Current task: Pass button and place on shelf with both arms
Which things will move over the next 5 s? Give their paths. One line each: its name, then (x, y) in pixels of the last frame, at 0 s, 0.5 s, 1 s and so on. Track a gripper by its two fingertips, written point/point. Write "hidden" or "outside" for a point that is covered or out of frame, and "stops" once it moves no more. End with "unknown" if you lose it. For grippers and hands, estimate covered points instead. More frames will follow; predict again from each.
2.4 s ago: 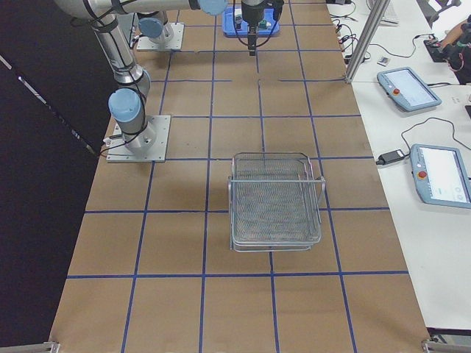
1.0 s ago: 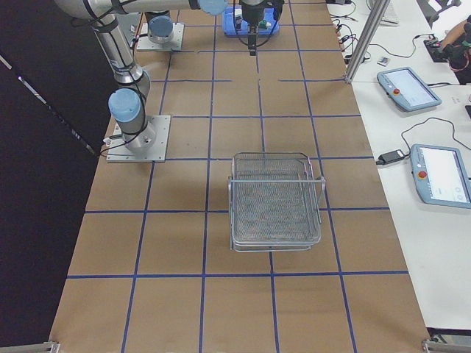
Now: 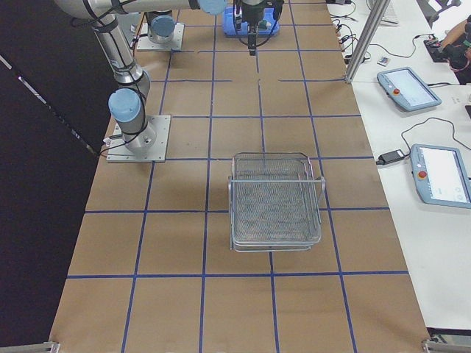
red push button: (238, 22) (239, 21) (239, 19) (241, 15) (243, 17) (244, 20) hidden (247, 16) hidden hidden hidden
right gripper: (252, 55)/(252, 51) (253, 55)/(253, 50) (253, 54)/(253, 50) (257, 52)/(257, 47) (262, 64)/(262, 59) (262, 78)/(262, 72) (249, 77)/(250, 70) (246, 58)/(247, 50) (245, 42)/(245, 35) (245, 31)/(246, 24) (247, 29)/(248, 22)
left gripper: (238, 24)/(238, 20) (239, 23)/(239, 19) (239, 21)/(239, 17) (241, 16)/(241, 13) (243, 18)/(243, 14) (245, 22)/(245, 18) stops

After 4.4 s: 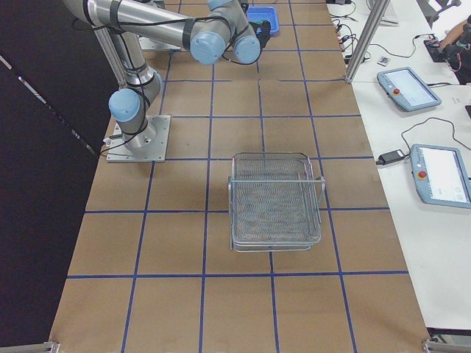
right gripper: (245, 32)/(246, 24) (247, 30)/(247, 23) (248, 28)/(249, 21) (248, 27)/(249, 21) (247, 26)/(248, 21) (247, 25)/(248, 21) (248, 29)/(249, 24) (253, 59)/(253, 55) (262, 105)/(260, 101) (270, 136)/(267, 132) (278, 167)/(275, 162)
left gripper: (247, 21)/(247, 17) (247, 22)/(247, 17) (247, 22)/(247, 18) (247, 22)/(247, 18) (247, 22)/(247, 18) (247, 22)/(247, 16) (248, 20)/(248, 14) (252, 15)/(252, 10) (256, 16)/(256, 11) outside outside

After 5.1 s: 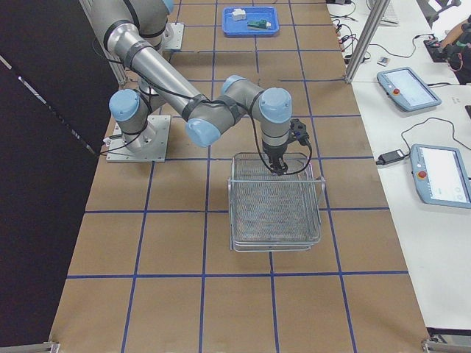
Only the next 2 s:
right gripper: (280, 174)/(277, 169) (274, 138)/(271, 132) (268, 101)/(266, 96) (261, 69)/(259, 64) (252, 54)/(252, 50)

